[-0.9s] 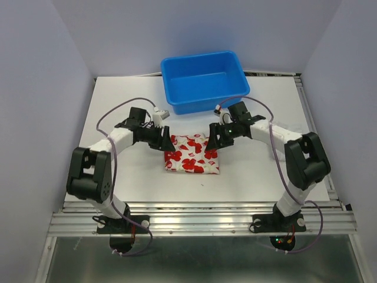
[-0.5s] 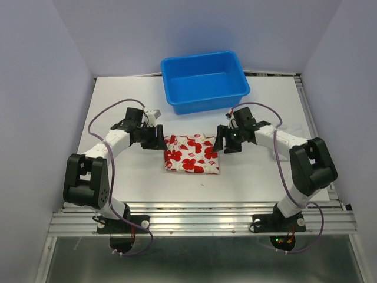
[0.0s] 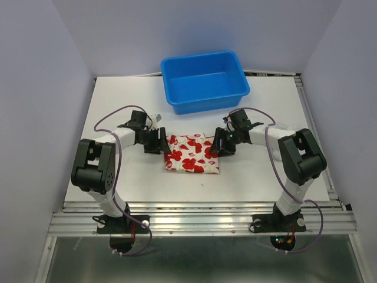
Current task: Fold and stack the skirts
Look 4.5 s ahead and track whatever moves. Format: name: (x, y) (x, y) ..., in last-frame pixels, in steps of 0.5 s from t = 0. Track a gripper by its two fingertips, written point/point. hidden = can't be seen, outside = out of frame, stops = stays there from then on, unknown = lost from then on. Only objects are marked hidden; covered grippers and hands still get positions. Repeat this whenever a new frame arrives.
red floral skirt: (191, 154) (196, 151) (215, 139) (237, 127) (280, 123) (289, 134) (288, 139) stops
robot's left gripper: (161, 153)/(170, 152) (174, 152)/(174, 152) (194, 139)/(194, 139) (215, 127)/(215, 127) (254, 120)/(254, 120) (268, 136)/(268, 136) (263, 136)/(266, 137) (249, 116)/(263, 123) (177, 94)/(194, 104) (154, 137)/(170, 147)
robot's right gripper: (210, 153)/(218, 155) (215, 152)/(215, 152) (234, 137)/(234, 137) (258, 127)/(258, 127) (302, 121)/(302, 121) (311, 133)/(311, 133) (302, 141)/(308, 142) (299, 127)/(318, 129) (258, 112)/(275, 109) (226, 150)/(240, 145)

